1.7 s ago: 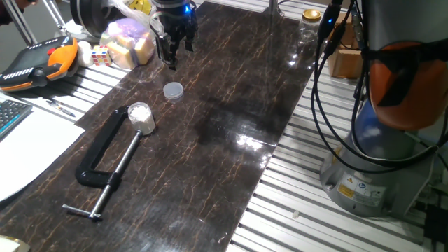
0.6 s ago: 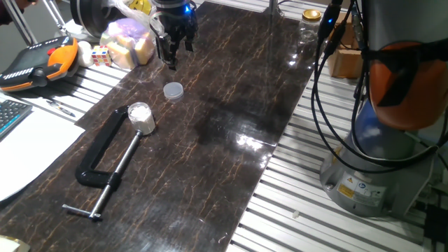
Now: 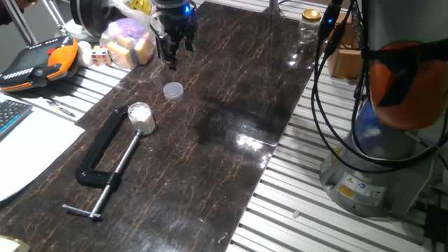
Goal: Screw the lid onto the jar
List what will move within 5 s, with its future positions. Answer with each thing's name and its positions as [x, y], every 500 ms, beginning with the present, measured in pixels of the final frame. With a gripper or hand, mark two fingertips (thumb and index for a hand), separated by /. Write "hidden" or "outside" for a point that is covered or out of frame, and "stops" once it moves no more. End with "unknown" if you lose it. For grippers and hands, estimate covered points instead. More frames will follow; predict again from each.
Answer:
gripper: [174, 68]/[190, 51] [175, 68]/[189, 55] [180, 66]/[185, 61] [183, 68]/[183, 68] [185, 72]/[185, 72] [184, 73]/[184, 73] [183, 76]/[183, 76] [181, 75]/[181, 75] stops

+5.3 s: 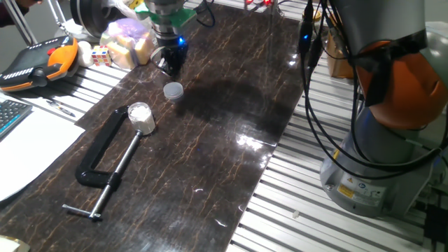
human hand: [34, 4]/[41, 1] [34, 4]/[41, 1] [35, 4]/[42, 1] [36, 5]/[43, 1] [38, 7]/[45, 3] [39, 9]/[46, 5] stops
gripper: [175, 79]/[175, 79] [173, 80]/[173, 80] [172, 80]/[173, 79] [167, 86]/[175, 78] [166, 89]/[180, 75] [168, 94]/[181, 79] [167, 96]/[180, 81] stops

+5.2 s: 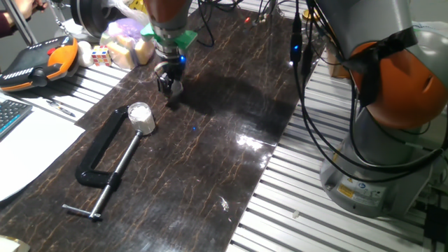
translucent round plastic lid: [174, 87] [168, 82] [159, 80] [155, 82] [153, 85] [153, 84] [147, 89] [140, 93] [136, 98] [136, 101] [137, 103]
human hand: [39, 10]/[47, 6] [33, 5]/[40, 2] outside outside outside outside outside outside [31, 5]/[39, 1] [33, 6]/[41, 2] [35, 7]/[42, 2]
gripper: [168, 97]/[177, 85] [163, 91]/[174, 79] [152, 87]/[165, 74] [145, 90]/[159, 77] [144, 93]/[158, 80] [145, 93]/[159, 79] [145, 93]/[159, 79] [131, 97]/[147, 83] [125, 109]/[142, 95] [126, 111]/[142, 96] [128, 113]/[143, 98]

